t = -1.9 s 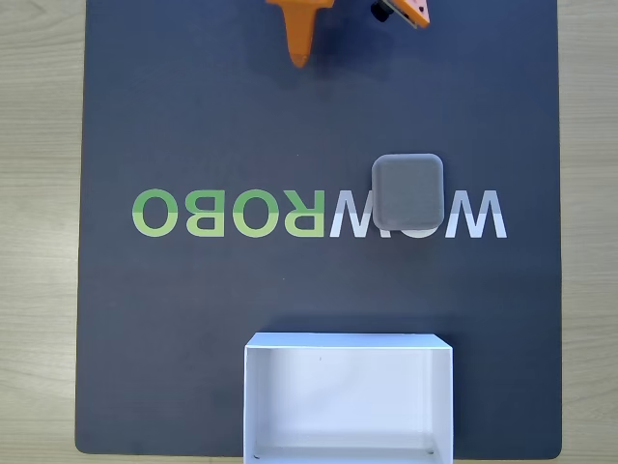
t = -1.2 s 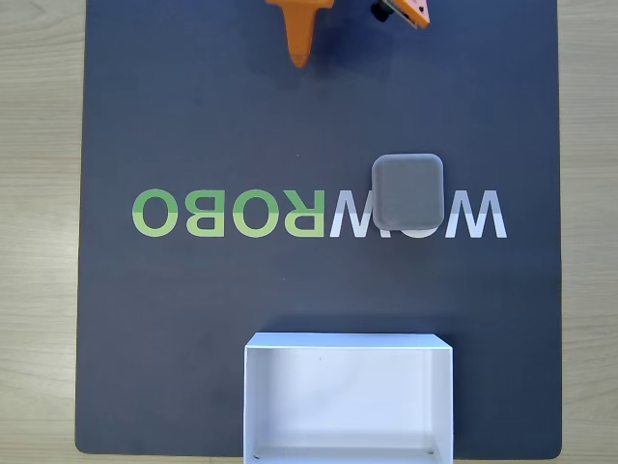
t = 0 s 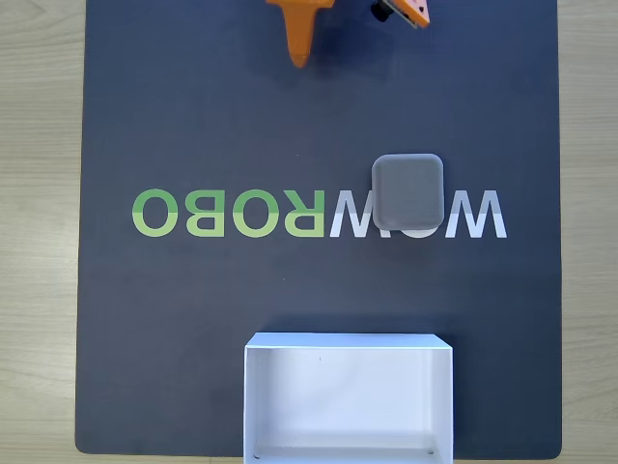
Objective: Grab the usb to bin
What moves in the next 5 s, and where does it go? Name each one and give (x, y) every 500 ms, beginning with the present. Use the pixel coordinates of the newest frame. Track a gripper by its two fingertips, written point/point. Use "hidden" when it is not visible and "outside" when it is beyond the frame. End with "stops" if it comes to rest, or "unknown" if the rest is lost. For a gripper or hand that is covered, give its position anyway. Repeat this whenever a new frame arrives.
gripper: (304, 56)/(304, 58) (304, 57)/(304, 58) (321, 79)/(322, 81) (410, 119)/(412, 121) (458, 144)/(460, 147) (409, 153)/(411, 156) (388, 115)/(401, 139) (392, 99)/(446, 196) (399, 130)/(451, 217) (396, 134)/(436, 222) (395, 135)/(430, 213)

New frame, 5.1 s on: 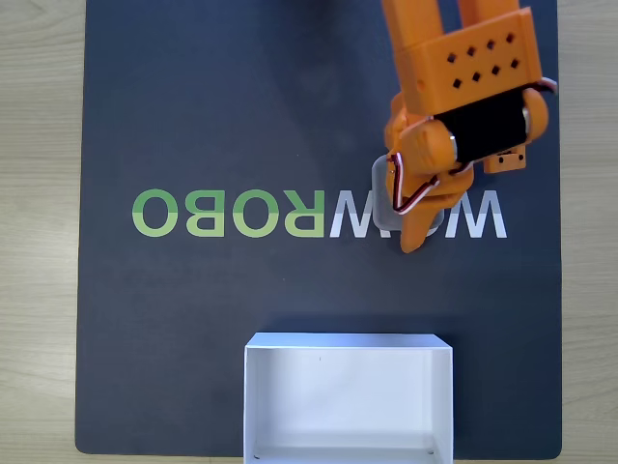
gray rounded square case: (408, 192) (430, 203) (452, 214) (292, 211) (303, 346) (340, 438) (379, 400) (362, 411) (363, 421) (354, 420) (340, 410)
gripper: (396, 139)/(426, 205) (399, 147)/(421, 194) (431, 171)/(468, 230) (308, 186)/(320, 250) (298, 303)/(338, 384) (335, 407)/outside (363, 346)/(395, 406) (354, 379)/(385, 443) (355, 382)/(387, 446) (353, 384)/(387, 454) (350, 382)/outside

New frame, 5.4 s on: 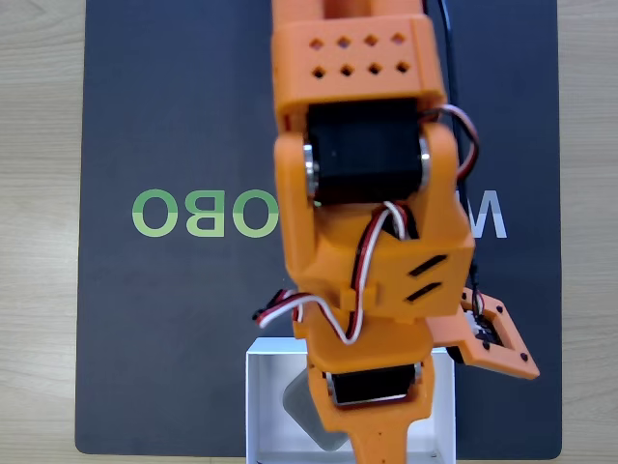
gripper: (360, 393)/outside (335, 297)/(338, 301) (323, 84)/(325, 85) (319, 81)/(321, 83) (318, 58)/(319, 60) stops

